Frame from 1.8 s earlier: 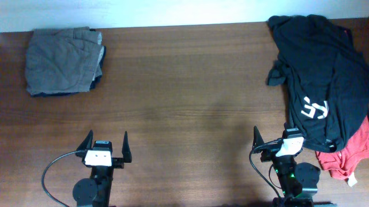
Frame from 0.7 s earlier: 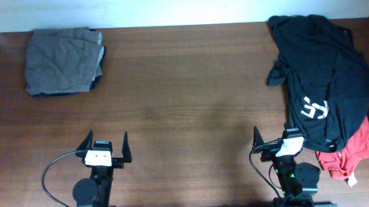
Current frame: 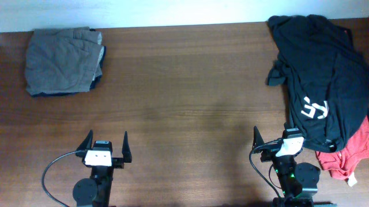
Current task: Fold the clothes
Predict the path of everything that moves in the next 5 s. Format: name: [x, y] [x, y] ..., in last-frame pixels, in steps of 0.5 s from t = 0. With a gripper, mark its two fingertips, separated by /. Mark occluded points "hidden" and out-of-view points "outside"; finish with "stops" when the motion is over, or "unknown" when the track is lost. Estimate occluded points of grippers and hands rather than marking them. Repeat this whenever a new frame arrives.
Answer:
robot's left gripper: [91, 132]/[123, 132] [91, 132]/[123, 132] [91, 129]/[124, 130] [102, 123]/[134, 131] [106, 79]/[134, 87] [124, 70]/[146, 72] [127, 65]/[148, 68] [135, 65]/[155, 68] [139, 62]/[160, 67] stops
robot's right gripper: [256, 127]/[285, 124] [262, 126]/[292, 125] [255, 126]/[285, 120] [249, 126]/[277, 115] [256, 91]/[286, 84] [251, 72]/[277, 70] [263, 72]/[285, 74] [284, 73]/[302, 79] [288, 72]/[309, 78] [295, 77]/[304, 80] [296, 79]/[296, 79]

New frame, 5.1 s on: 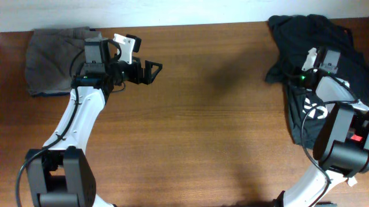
dark T-shirt with white letters: [322, 78] [292, 71] [232, 82] [213, 86] [211, 87] [212, 87] [212, 87] [212, 87] [214, 89] [214, 91] [213, 92]
robot's left gripper: [139, 59]/[160, 65] [137, 59]/[158, 64] [107, 64]/[128, 64] [92, 68]/[113, 65] [113, 73]/[132, 72] [130, 76]/[155, 79] [121, 78]/[146, 81] [119, 82]/[145, 85] [119, 79]/[145, 82] [122, 82]/[146, 84] [117, 72]/[130, 72]
robot's right gripper: [292, 76]/[292, 76] [223, 68]/[223, 68] [162, 75]/[162, 75] [151, 78]/[155, 76] [210, 56]/[236, 55] [257, 88]/[280, 96] [262, 95]/[272, 99] [260, 99]/[263, 100] [257, 114]/[257, 114] [243, 117]/[243, 117] [266, 99]/[266, 99]

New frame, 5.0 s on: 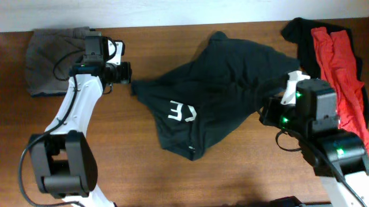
dark T-shirt with white letters: [213, 92] [215, 92] [216, 92] [209, 86] [191, 99] [177, 125] [180, 120] [182, 114] [179, 109] stops
robot's left gripper: [117, 72]/[130, 72] [126, 83]/[145, 85] [144, 92]/[144, 92] [126, 49]/[126, 49] [71, 51]/[71, 51] [51, 72]/[51, 72] [97, 52]/[97, 52] [118, 44]/[118, 44] [114, 27]/[137, 27] [112, 56]/[136, 55] [90, 59]/[113, 51]
robot's right gripper: [266, 99]/[266, 99] [265, 101]/[265, 101] [265, 99]/[265, 99] [286, 85]/[286, 85] [344, 93]/[345, 93] [363, 111]/[364, 111] [293, 69]/[293, 69] [255, 50]/[255, 50] [238, 32]/[261, 36] [226, 55]/[250, 56] [184, 86]/[204, 80]

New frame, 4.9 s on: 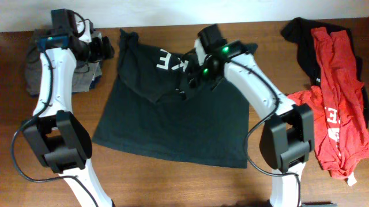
dark T-shirt with white letters: [178, 109] [178, 109] [178, 109] [178, 109] [179, 107] [180, 104] [181, 101] stops
robot's left gripper: [90, 59]/[113, 51] [95, 58]/[117, 50] [95, 58]/[117, 50] [95, 58]/[117, 51] [95, 58]/[116, 51] [97, 61]/[119, 54] [116, 61]/[137, 59] [133, 74]/[154, 75] [138, 46]/[155, 54] [156, 51]/[169, 64] [159, 52]/[168, 61]
robot's right gripper: [189, 82]/[210, 76] [180, 91]/[194, 86] [182, 90]/[194, 85] [188, 94]/[191, 92] [186, 40]/[186, 40] [207, 14]/[207, 14] [201, 30]/[225, 30] [228, 40]/[257, 38] [223, 48]/[251, 47] stops

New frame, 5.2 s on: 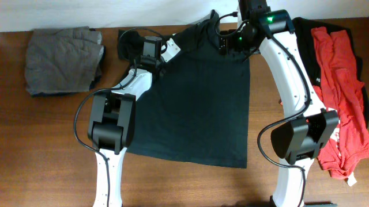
dark T-shirt with white letters: [181, 100] [181, 100] [182, 99] [182, 99] [182, 100] [182, 100] [182, 100] [180, 100] [160, 107] [153, 110] [152, 110]
robot's left gripper: [159, 50]/[168, 58] [162, 44]/[162, 44] outside/[144, 1] [125, 24]/[149, 31] [138, 62]/[162, 70] [132, 106]/[156, 105] [134, 122]/[158, 120] [130, 124]/[153, 120] [102, 128]/[123, 117] [95, 130]/[117, 117] [95, 130]/[117, 116]
robot's right gripper: [223, 47]/[251, 46] [223, 46]/[251, 45] [222, 46]/[250, 45] [221, 48]/[249, 47] [230, 60]/[258, 60] [229, 57]/[258, 57] [229, 56]/[257, 55] [229, 55]/[257, 55] [229, 54]/[257, 54] [226, 46]/[254, 45] [232, 49]/[258, 50]

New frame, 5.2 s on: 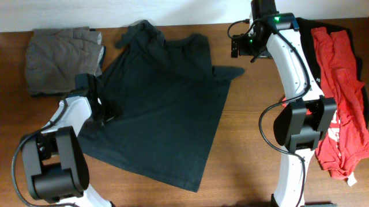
dark T-shirt with white letters: [152, 110] [152, 110] [152, 110] [152, 110] [171, 112] [189, 108] [204, 106] [204, 106] [204, 106] [201, 102] [198, 98]
robot's left gripper: [95, 128]/[118, 114] [115, 106]/[140, 98] [126, 101]/[151, 96] [126, 101]/[151, 96] [126, 101]/[151, 96] [126, 103]/[151, 98] [125, 104]/[151, 98] [127, 110]/[152, 105] [129, 117]/[154, 111] [129, 105]/[153, 100] [122, 93]/[131, 90]
robot's right gripper: [235, 52]/[261, 53] [235, 57]/[261, 56] [225, 64]/[249, 62] [223, 73]/[229, 73] [251, 79]/[251, 79] [283, 89]/[284, 89] [287, 61]/[306, 68] [287, 63]/[305, 69] [255, 62]/[274, 64] [239, 63]/[258, 63] [239, 63]/[258, 63]

